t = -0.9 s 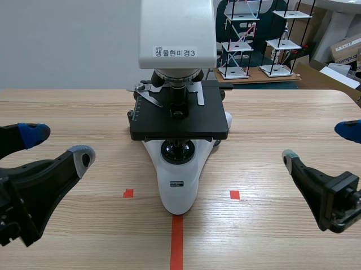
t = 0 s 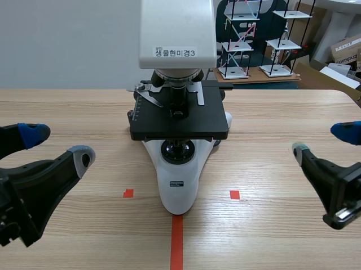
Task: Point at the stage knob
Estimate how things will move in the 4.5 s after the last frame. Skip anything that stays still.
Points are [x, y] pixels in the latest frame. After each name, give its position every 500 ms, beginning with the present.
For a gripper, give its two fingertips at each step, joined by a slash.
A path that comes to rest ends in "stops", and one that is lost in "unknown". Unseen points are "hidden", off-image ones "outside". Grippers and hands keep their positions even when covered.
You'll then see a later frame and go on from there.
robot's right gripper: [307, 145]/[344, 127] [325, 128]/[325, 128] [282, 138]/[282, 138] [256, 117]/[256, 117] [235, 119]/[235, 119] stops

